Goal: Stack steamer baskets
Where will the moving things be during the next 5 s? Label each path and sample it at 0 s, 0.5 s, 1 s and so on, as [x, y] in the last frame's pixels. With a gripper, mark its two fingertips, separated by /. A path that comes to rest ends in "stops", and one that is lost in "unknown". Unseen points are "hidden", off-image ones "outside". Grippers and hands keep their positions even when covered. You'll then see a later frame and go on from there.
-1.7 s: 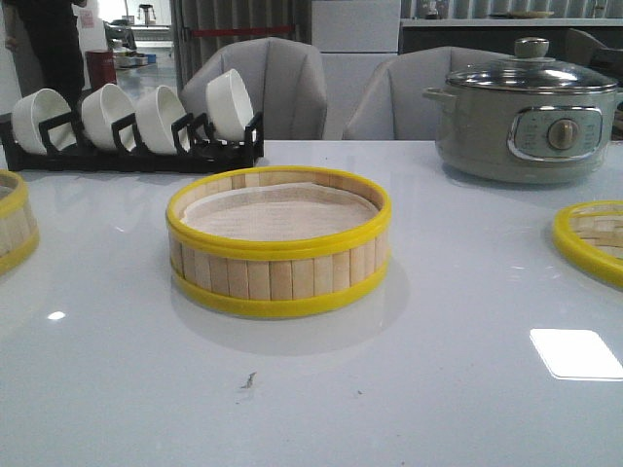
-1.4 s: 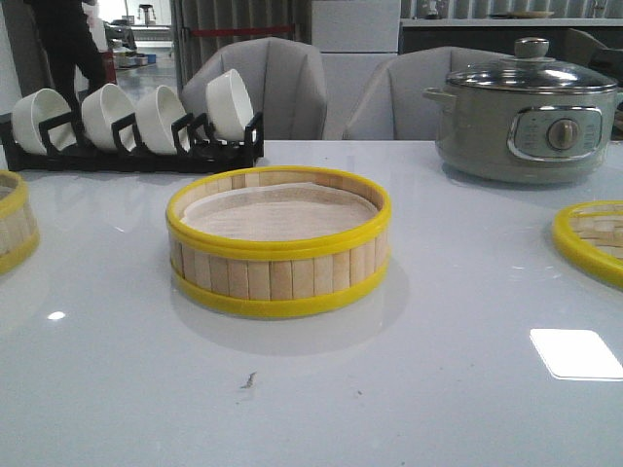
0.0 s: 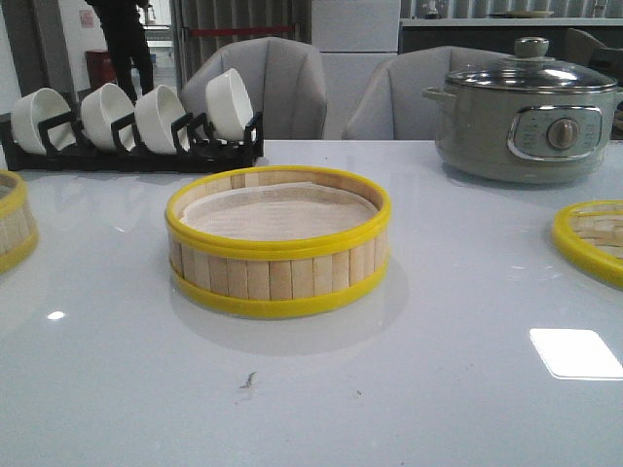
robot's left gripper: outside outside outside outside outside outside outside outside outside outside/[48, 211] [17, 254]/[56, 256]

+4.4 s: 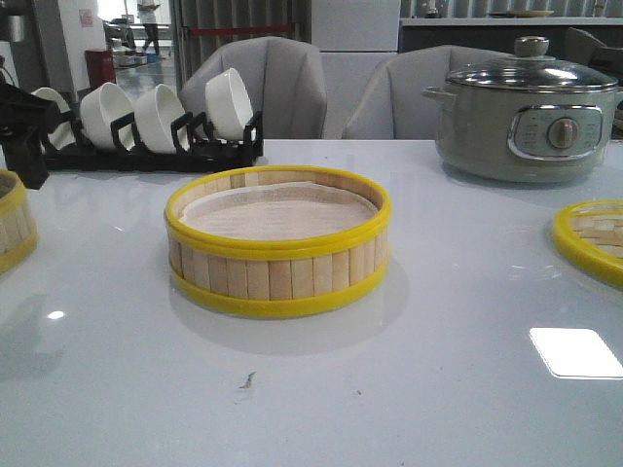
bamboo steamer basket: [17, 221] [17, 221] [19, 222] [142, 189] [266, 157] [275, 177] [274, 176] stops
robot's left gripper: outside/[38, 200] [14, 251]/[61, 254] [31, 241]/[47, 242] [205, 106]/[219, 108] [377, 153]/[393, 157] [375, 209]/[389, 215] [370, 200]/[384, 207] [366, 201]/[380, 207] [340, 160]/[376, 176] [344, 140]/[389, 155] [354, 158]/[401, 170]

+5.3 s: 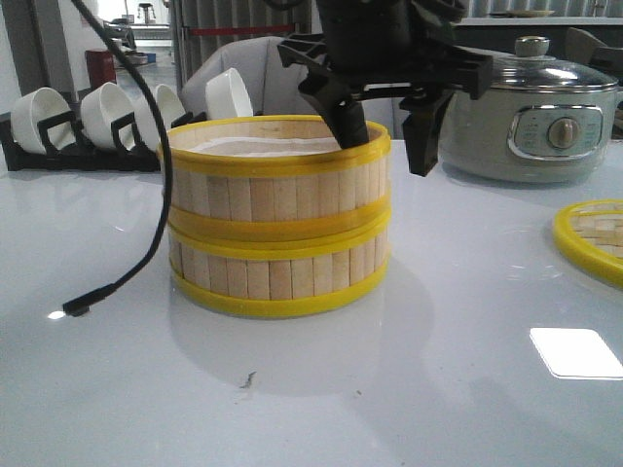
robot's left gripper: [371, 168]/[421, 181] [369, 163]/[416, 181] [355, 143]/[400, 163] outside outside outside outside outside stops

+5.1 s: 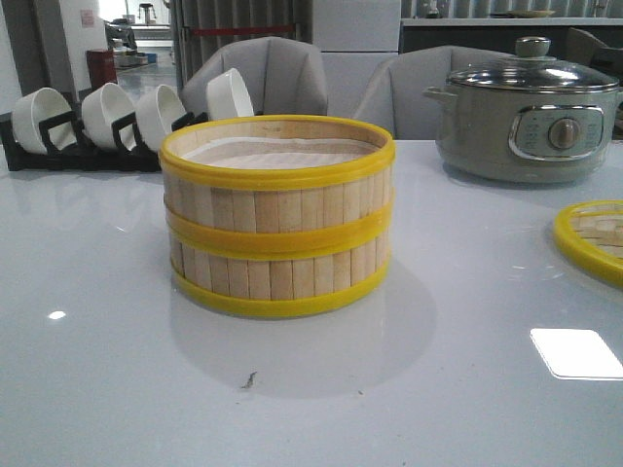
woven steamer lid with yellow rim: [594, 241] [594, 241] [594, 241] [594, 241] [594, 241] [594, 241] [593, 241] [592, 241] [512, 162] [430, 80] [360, 65]
robot's right gripper: outside outside outside outside outside outside outside outside outside outside [313, 1]/[338, 0]

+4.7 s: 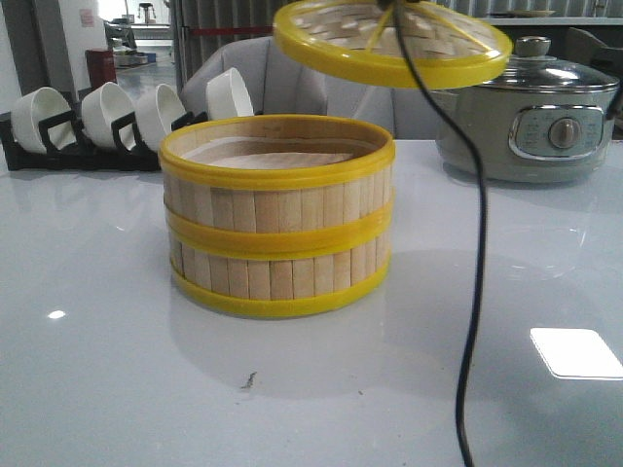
woven steamer lid with yellow rim: [392, 43] [334, 83] [276, 123] [275, 128] [274, 133] [276, 139] stops
robot's right gripper: outside [291, 31]/[315, 30] [277, 51]/[301, 49] [274, 57]/[299, 55] [275, 59]/[299, 57] [270, 65]/[302, 62] [264, 58]/[298, 55] outside outside outside outside

